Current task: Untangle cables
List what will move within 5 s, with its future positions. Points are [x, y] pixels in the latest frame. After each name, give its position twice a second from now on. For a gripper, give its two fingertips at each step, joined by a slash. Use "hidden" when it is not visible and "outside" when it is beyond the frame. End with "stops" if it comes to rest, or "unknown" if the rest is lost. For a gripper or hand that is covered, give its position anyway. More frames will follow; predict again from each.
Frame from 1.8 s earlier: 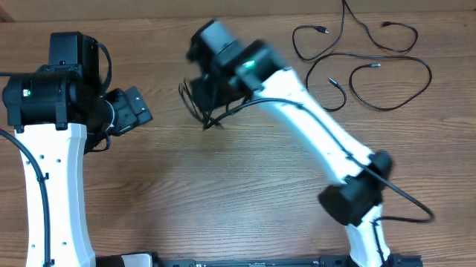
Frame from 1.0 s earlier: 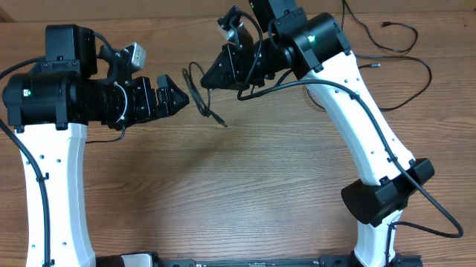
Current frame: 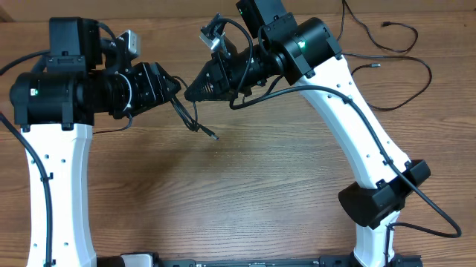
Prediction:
short black cable, initially knotted: [190, 111] [189, 109] [181, 109] [183, 102] [138, 127] [82, 159] [26, 192] [15, 198] stops
robot's left gripper: [160, 95]/[178, 86] [163, 98]/[168, 96] [142, 116]/[144, 114] [126, 120]/[130, 118] [122, 123]/[128, 120] [97, 130]/[104, 126] [105, 128]/[112, 124] [62, 159]/[82, 142] [56, 181]/[81, 153] [49, 193]/[70, 159] [62, 200]/[86, 170]
robot's right gripper: [190, 98]/[190, 98] [190, 98]/[190, 98] [206, 94]/[206, 94] [233, 87]/[233, 87] [251, 84]/[251, 84] [280, 74]/[280, 74] [270, 75]/[281, 76] [261, 77]/[288, 80] [259, 81]/[291, 83] stops

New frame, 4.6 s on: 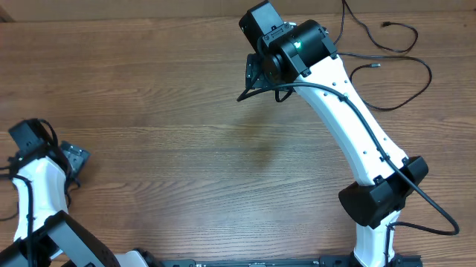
short black cable, initially knotted: [15, 198] [15, 198] [15, 198] hidden hidden hidden [83, 153] [126, 132] [153, 138] stops
robot's left gripper: [53, 195]/[74, 162] [65, 202]/[90, 174] [55, 192]/[82, 166] [61, 195]/[83, 171] [69, 184]/[78, 174] [81, 175]/[81, 175] [82, 142]/[82, 141] [90, 94]/[90, 94] [67, 135]/[99, 108] [72, 143]/[103, 116] [73, 146]/[104, 118]
robot's right gripper: [258, 79]/[291, 81] [257, 80]/[290, 82] [257, 82]/[290, 84] [258, 85]/[291, 85] [258, 84]/[291, 84] [258, 83]/[290, 84] [257, 82]/[290, 82] [253, 81]/[285, 83] [245, 84]/[280, 87] [206, 127]/[236, 126] [180, 144]/[199, 144]

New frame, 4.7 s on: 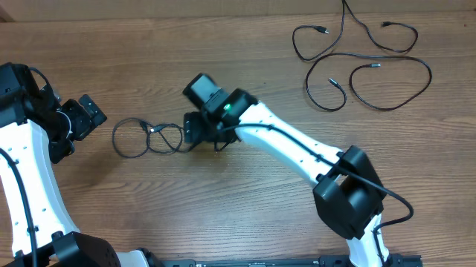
short black cable, initially knotted: [153, 138] [153, 138] [153, 138] [152, 139] [149, 139] [149, 139] [149, 139] [149, 139] [149, 140] [163, 134] [209, 102]
robot's left gripper: [73, 146]/[104, 118] [73, 146]/[104, 118] [73, 146]/[104, 118] [73, 146]/[104, 118] [74, 148]/[105, 120] [74, 148]/[105, 120] [75, 150]/[106, 122] [75, 151]/[106, 123] [76, 152]/[106, 123] [79, 154]/[109, 125] [119, 141]/[139, 119]
robot's right gripper: [188, 135]/[214, 135] [183, 148]/[200, 149] [183, 155]/[198, 158] [180, 151]/[192, 153] [184, 139]/[197, 142] [185, 127]/[196, 130] [182, 132]/[192, 134] [184, 133]/[195, 135] [187, 131]/[192, 133] [204, 121]/[204, 121] [217, 72]/[217, 72]

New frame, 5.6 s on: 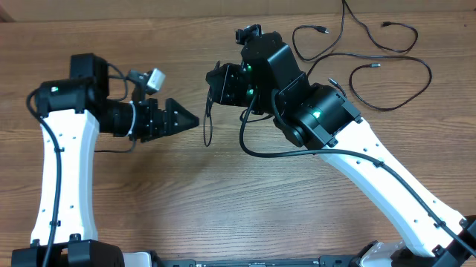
short black cable, initially knotted: [210, 106] [205, 117] [202, 104] [218, 128] [218, 128] [218, 128] [218, 128] [211, 121] [213, 118] [230, 120] [246, 122]
robot's left gripper: [178, 127]/[197, 121] [189, 115]/[210, 115] [183, 114]/[191, 113] [171, 115]/[172, 115] [173, 118]/[191, 113] [205, 118]/[220, 120] [201, 118]/[214, 119] [200, 116]/[200, 116] [180, 120]/[180, 120] [166, 127]/[166, 127] [142, 137]/[176, 121]
robot's right gripper: [212, 79]/[212, 79] [206, 87]/[206, 87] [206, 92]/[206, 92] [222, 101]/[222, 101] [226, 96]/[226, 96] [216, 99]/[216, 99] [215, 101]/[215, 101] [214, 105]/[214, 105] [263, 100]/[263, 100] [285, 91]/[285, 91] [309, 84]/[309, 84]

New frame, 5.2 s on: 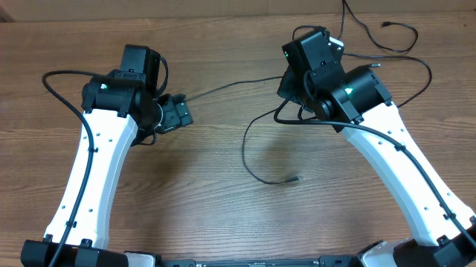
short black cable, initially knotted: [253, 122] [251, 121] [252, 118] [255, 118] [262, 125] [271, 137] [315, 128] [358, 122] [380, 125] [402, 127] [402, 131]
robot's left gripper: [148, 133]/[185, 119] [159, 130]/[196, 119] [153, 114]/[194, 104] [144, 118]/[187, 109] [184, 130]/[219, 129] [177, 131]/[214, 127] [164, 131]/[204, 126] stops
robot's right gripper: [296, 85]/[296, 85] [287, 85]/[287, 85] [297, 81]/[297, 81] [323, 82]/[323, 82] [318, 82]/[318, 82] [319, 87]/[319, 87] [380, 82]/[380, 82] outside outside [466, 118]/[467, 120] [443, 103]/[472, 136]

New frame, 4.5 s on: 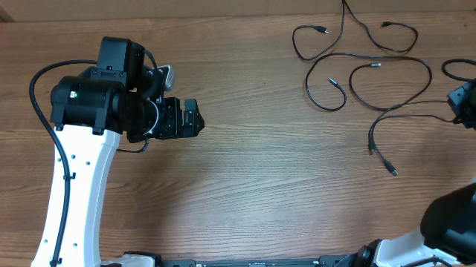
short black cable, initially knotted: [402, 127] [402, 131] [402, 134] [402, 136] [402, 136] [402, 136] [399, 140] [394, 146] [391, 147] stops
robot's right gripper: [466, 118]/[467, 120] [443, 103]/[472, 136] [388, 122]/[409, 140] [376, 124]/[390, 135] [367, 121]/[383, 128] [368, 130]/[378, 134] [371, 136]/[371, 136] [369, 138]/[369, 138] [364, 141]/[364, 141] [366, 136]/[373, 140] [353, 132]/[376, 145]

